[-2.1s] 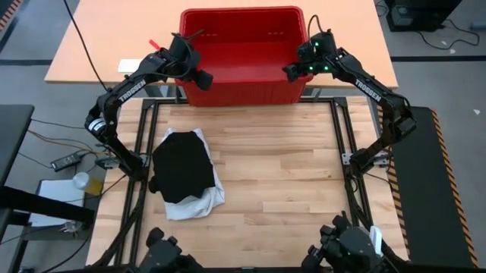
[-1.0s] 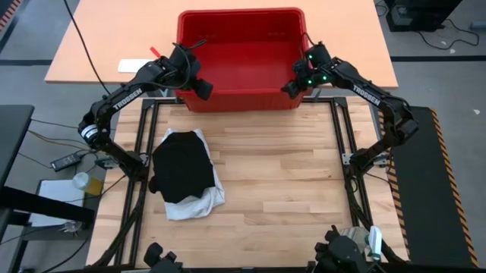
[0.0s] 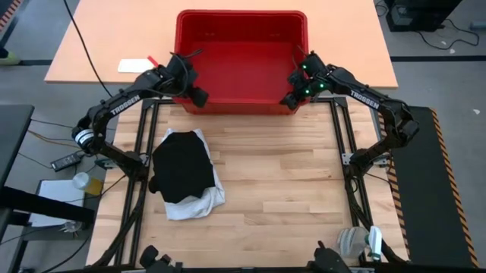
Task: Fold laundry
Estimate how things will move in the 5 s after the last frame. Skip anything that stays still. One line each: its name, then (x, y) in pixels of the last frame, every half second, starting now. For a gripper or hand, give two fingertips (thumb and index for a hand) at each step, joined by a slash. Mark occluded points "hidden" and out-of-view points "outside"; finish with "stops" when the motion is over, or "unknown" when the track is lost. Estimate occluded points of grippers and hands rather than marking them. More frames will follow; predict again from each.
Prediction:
red plastic bin: (241, 61) (241, 64) (241, 67) (241, 71) (241, 71) (241, 72) (241, 72) (241, 72) (244, 60) (248, 54) (250, 52)
hand on the right: outside outside outside outside outside outside outside outside (328, 264)/(340, 240) (319, 269)/(328, 253) outside
robot's left gripper: (196, 91)/(202, 95) (199, 88)/(204, 92) (195, 94)/(201, 97) (199, 103)/(204, 107) (199, 98)/(204, 102) (203, 105)/(207, 111) (197, 107)/(200, 115) (194, 105)/(198, 116) (192, 83)/(196, 92) (195, 75)/(200, 83) (190, 152)/(191, 157)
robot's right gripper: (278, 106)/(282, 103) (279, 96)/(283, 93) (281, 114)/(283, 110) (281, 117)/(283, 113) (282, 107)/(285, 102) (276, 90)/(278, 84) (276, 112)/(276, 104) (273, 119)/(274, 103) (277, 95)/(282, 80) (278, 80)/(285, 66) (263, 96)/(266, 83)

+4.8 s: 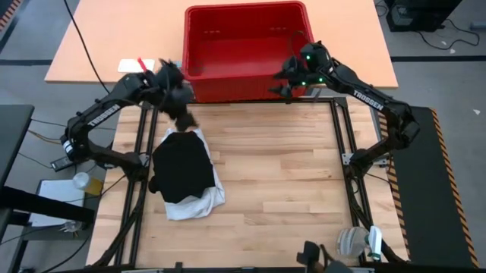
folded black garment: (182, 167) (183, 167) (196, 156) (215, 138) (218, 136) (217, 136) (217, 136) (217, 136) (219, 137) (225, 137) (226, 136)
folded white garment: (190, 177) (190, 177) (201, 166) (218, 150) (220, 146) (220, 146) (220, 146) (218, 146) (221, 145) (227, 142) (227, 141)
robot's left gripper: (197, 117)/(200, 122) (183, 167)/(185, 174) (199, 163)/(201, 169) (221, 138)/(224, 144) (214, 129)/(216, 136) (191, 111)/(195, 116) (187, 113)/(191, 115) (184, 118)/(189, 120) (191, 138)/(195, 140) (196, 151)/(198, 155) (183, 132)/(187, 137)
robot's right gripper: (266, 91)/(271, 78) (261, 95)/(264, 84) (259, 97)/(263, 86) (259, 95)/(263, 84) (261, 116)/(262, 105) (251, 149)/(250, 140) (235, 167)/(236, 158) (230, 181)/(231, 172) (242, 177)/(244, 167) (262, 149)/(265, 140) (277, 146)/(280, 138)

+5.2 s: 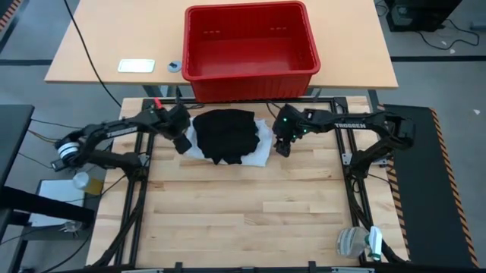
folded black garment: (226, 136) (226, 136) (227, 136) (230, 135) (234, 128) (238, 117) (241, 101) (238, 67) (244, 39) (243, 23) (245, 39)
folded white garment: (227, 141) (227, 141) (228, 141) (232, 140) (235, 133) (239, 122) (241, 107) (239, 74) (245, 47) (244, 31) (246, 46)
hand on the left: outside outside outside outside outside outside outside outside (217, 254)/(205, 224) (222, 217)/(207, 190) (223, 206)/(205, 184)
hand on the right: outside outside outside outside outside outside outside outside (282, 258)/(293, 229) (278, 220)/(291, 193) (283, 209)/(301, 184)
robot's left gripper: (180, 134)/(183, 139) (174, 125)/(177, 131) (191, 133)/(192, 138) (218, 134)/(219, 139) (224, 132)/(225, 138) (227, 123)/(228, 129) (233, 103)/(235, 109) (230, 71)/(233, 77) (238, 43)/(241, 49) (235, 28)/(239, 33) (232, 43)/(236, 47)
robot's right gripper: (274, 148)/(277, 140) (275, 143)/(279, 133) (266, 148)/(269, 140) (249, 150)/(251, 143) (243, 143)/(245, 136) (243, 135)/(245, 128) (248, 114)/(250, 107) (242, 83)/(244, 75) (248, 51)/(252, 44) (248, 35)/(252, 29) (256, 46)/(260, 42)

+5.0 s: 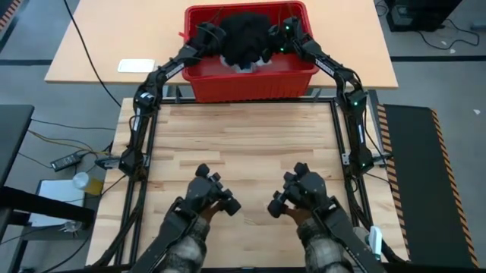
folded black garment: (245, 39) (249, 58) stops
folded white garment: (246, 46) (248, 64) stops
hand on the left: (223, 206)/(205, 184) (216, 215)/(200, 192) (212, 216)/(194, 192) (203, 227)/(185, 200) (194, 256)/(175, 226) outside outside outside outside outside outside
hand on the right: (283, 209)/(301, 184) (305, 214)/(320, 187) (305, 215)/(325, 187) (315, 218)/(335, 190) (327, 249)/(343, 217) outside outside outside outside outside outside
robot's left gripper: (232, 43)/(236, 47) (225, 61)/(230, 66) (218, 53)/(226, 61) (212, 43)/(221, 52) (214, 39)/(221, 46) (231, 81)/(235, 88) (211, 114)/(214, 119) (194, 136)/(195, 141) (193, 146)/(193, 148) stops
robot's right gripper: (256, 46)/(260, 42) (274, 59)/(280, 54) (275, 58)/(286, 50) (279, 40)/(290, 32) (279, 38)/(287, 29) (287, 67)/(291, 55) (297, 92)/(299, 88) (313, 97)/(313, 100) (304, 117)/(303, 117) (306, 121)/(304, 119) (301, 142)/(299, 130)

